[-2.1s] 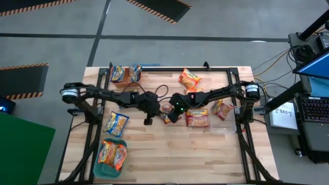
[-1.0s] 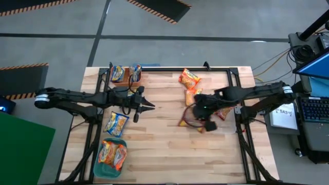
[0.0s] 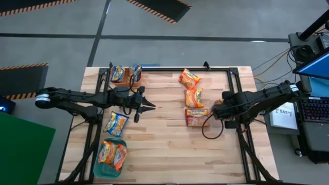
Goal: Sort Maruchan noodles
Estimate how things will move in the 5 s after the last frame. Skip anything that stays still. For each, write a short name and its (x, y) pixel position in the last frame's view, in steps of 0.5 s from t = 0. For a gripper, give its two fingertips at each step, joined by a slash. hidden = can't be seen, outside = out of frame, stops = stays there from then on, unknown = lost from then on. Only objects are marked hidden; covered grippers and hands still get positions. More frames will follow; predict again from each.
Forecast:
orange noodle packet: (194, 98) (194, 98) (194, 98) (194, 98) (194, 98) (194, 98) (194, 98) (194, 98) (193, 98) (192, 98) (181, 99)
robot's right gripper: (225, 113)/(225, 112) (227, 114)/(227, 114) (225, 115)/(225, 114) (225, 115)/(225, 114) (224, 116)/(224, 115) (224, 118)/(224, 116) (222, 117)/(222, 114) (199, 117)/(199, 117) (195, 108)/(195, 108) (198, 98)/(198, 98) (175, 102)/(175, 102)

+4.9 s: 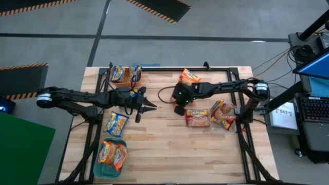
orange noodle packet: (181, 99) (179, 101) (173, 105) (174, 105) (175, 104) (175, 104) (176, 104) (176, 104) (176, 104) (176, 102) (177, 101)
robot's left gripper: (157, 107)/(156, 108) (157, 106)/(157, 108) (164, 108)/(164, 109) (166, 108)/(166, 109) (170, 108)/(170, 109) (167, 100)/(170, 102) (165, 99)/(170, 102) (168, 99)/(173, 101) (171, 99)/(173, 100) (172, 100)/(172, 100) (174, 98)/(174, 98)
robot's right gripper: (175, 103)/(175, 103) (187, 98)/(187, 98) (175, 106)/(175, 106) (176, 100)/(176, 100) (180, 105)/(180, 105) (180, 106)/(180, 105) (181, 106)/(181, 106) (180, 106)/(180, 106) (180, 106)/(180, 106) (183, 102)/(183, 102) (190, 98)/(190, 98)

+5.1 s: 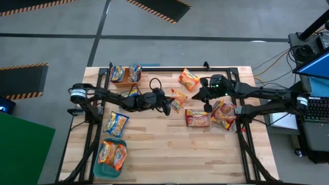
orange noodle packet: (177, 101) (161, 111) (144, 121) (123, 142) (116, 151) stops
robot's left gripper: (174, 98)/(174, 98) (176, 101)/(176, 101) (152, 116)/(152, 116) (125, 144)/(125, 144) (113, 152)/(113, 152) (109, 152)/(109, 152) (107, 149)/(107, 149) (107, 150)/(107, 150) (107, 149)/(108, 150) (107, 148)/(109, 150) (99, 148)/(101, 151)

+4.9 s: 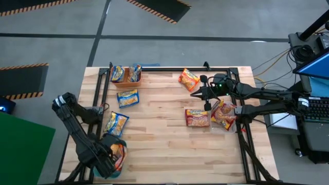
blue noodle packet: (128, 98) (128, 98) (128, 98) (128, 98) (128, 98) (128, 98) (128, 98) (128, 98) (128, 98) (131, 99) (139, 101)
robot's left gripper: (103, 147)/(105, 150) (103, 151)/(105, 153) (99, 150)/(99, 150) (110, 157)/(110, 157) (111, 155)/(111, 155) (129, 139)/(129, 139) (144, 125)/(144, 125) (137, 105)/(137, 105) (136, 96)/(136, 96) (137, 101)/(137, 101) (154, 102)/(154, 102)

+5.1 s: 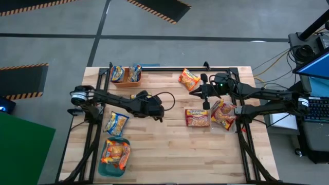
robot's left gripper: (155, 101)/(155, 101) (147, 106)/(147, 106) (136, 102)/(136, 102) (132, 99)/(136, 101) (130, 99)/(136, 101) (131, 99)/(137, 99) (133, 100)/(139, 100) (135, 100)/(140, 100) (136, 100)/(140, 100) (137, 99)/(138, 99) (136, 92)/(136, 92)
robot's right gripper: (190, 93)/(190, 93) (186, 88)/(186, 88) (169, 84)/(169, 84) (153, 89)/(153, 89) (147, 99)/(147, 99) (150, 99)/(150, 99) (150, 100)/(150, 100) (150, 100)/(150, 100) (150, 100)/(150, 100) (150, 99)/(150, 99) (149, 96)/(149, 96)

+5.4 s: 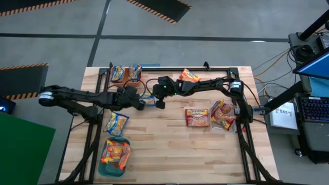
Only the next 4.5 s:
blue noodle packet: (144, 99) (145, 99) (145, 99) (145, 99) (145, 99) (146, 98) (147, 98) (149, 97) (149, 92) (145, 86)
robot's left gripper: (139, 95)/(139, 95) (135, 94)/(138, 96) (132, 94)/(138, 95) (133, 94)/(140, 96) (137, 96)/(143, 97) (135, 96)/(141, 96) (140, 97)/(146, 97) (146, 96)/(146, 96) (145, 89)/(146, 89) (137, 75)/(137, 75)
robot's right gripper: (151, 94)/(151, 94) (152, 107)/(152, 107) (152, 107)/(152, 107) (153, 107)/(153, 107) (152, 107)/(152, 107) (152, 107)/(152, 107) (152, 107)/(152, 107) (153, 106)/(153, 106) (159, 102)/(159, 102) (168, 96)/(168, 96)

